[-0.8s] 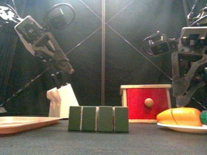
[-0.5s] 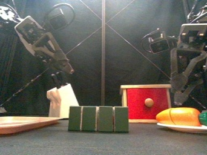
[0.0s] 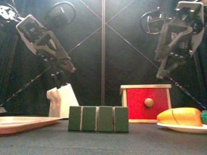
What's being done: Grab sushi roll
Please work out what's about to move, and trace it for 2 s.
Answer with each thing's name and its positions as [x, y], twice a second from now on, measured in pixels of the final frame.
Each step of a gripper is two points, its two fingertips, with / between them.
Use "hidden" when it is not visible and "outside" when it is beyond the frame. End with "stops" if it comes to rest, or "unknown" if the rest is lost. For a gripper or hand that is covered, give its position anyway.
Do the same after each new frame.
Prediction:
left gripper: [75, 70]/[73, 72] [79, 69]/[77, 71] [86, 72]/[84, 74] [99, 86]/[96, 88] [99, 96]/[96, 98]
right gripper: [156, 60]/[159, 78] [148, 47]/[151, 62] [144, 37]/[146, 50] [149, 40]/[151, 53] [150, 41]/[152, 54]

